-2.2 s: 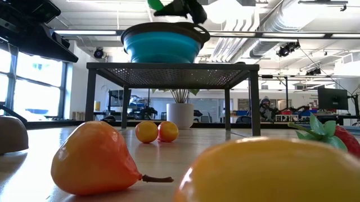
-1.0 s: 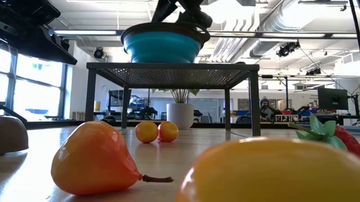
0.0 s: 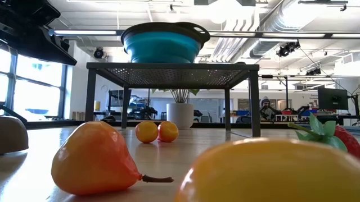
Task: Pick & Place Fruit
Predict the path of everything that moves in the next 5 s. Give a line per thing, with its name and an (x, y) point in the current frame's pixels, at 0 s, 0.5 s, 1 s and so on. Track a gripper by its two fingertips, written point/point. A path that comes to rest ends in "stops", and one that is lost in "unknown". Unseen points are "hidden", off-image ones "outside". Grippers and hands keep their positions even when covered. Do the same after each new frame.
robot's left gripper: (76, 62)/(75, 62) (76, 62)/(75, 62) (76, 62)/(75, 62) (74, 66)/(73, 66) (72, 70)/(71, 69) stops
robot's right gripper: outside outside outside outside outside (347, 59)/(339, 62) outside/(356, 78) (351, 75)/(343, 78) (353, 65)/(327, 77) outside/(340, 80) outside

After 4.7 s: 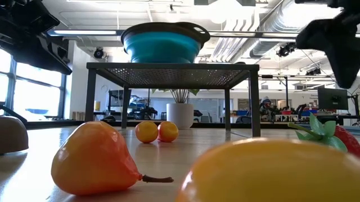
red-orange toy pear: hidden hidden hidden hidden hidden hidden (343, 66) (217, 11) (167, 1) (168, 10) (173, 16)
robot's right gripper: outside/(346, 88) outside outside outside outside outside outside/(341, 85) outside/(205, 11) outside (162, 2)/(166, 9) (169, 18)/(174, 25)

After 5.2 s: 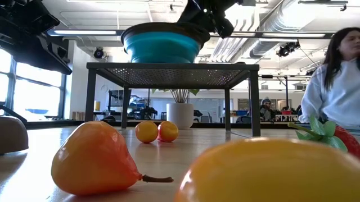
robot's right gripper: (175, 28)/(180, 34) (171, 23)/(179, 33) (163, 4)/(169, 16) outside outside outside outside outside outside outside/(233, 18) (289, 69)/(274, 86)

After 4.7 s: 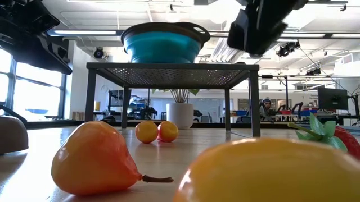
red toy strawberry with green leaves: (334, 140) (334, 140) (334, 140) (333, 140) (312, 117) (259, 56) hidden (167, 1) (163, 24) hidden hidden
robot's right gripper: (259, 30)/(248, 50) (306, 88)/(287, 104) (293, 127)/(276, 134) (300, 131)/(282, 138) (293, 134)/(288, 136) (274, 103)/(274, 104) outside outside (158, 12)/(158, 12) outside/(161, 5) outside

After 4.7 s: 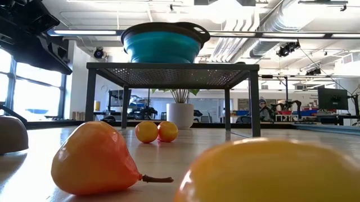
robot's left gripper: (71, 72)/(70, 72) (71, 72)/(70, 72) (71, 72)/(70, 72) (71, 72)/(70, 72) (79, 51)/(79, 50) (87, 47)/(87, 46) (6, 54)/(6, 52) outside outside outside outside
robot's right gripper: outside outside outside (232, 6)/(232, 6) (253, 22)/(253, 22) (251, 54)/(251, 54) (252, 50)/(252, 50) (253, 36)/(253, 36) stops

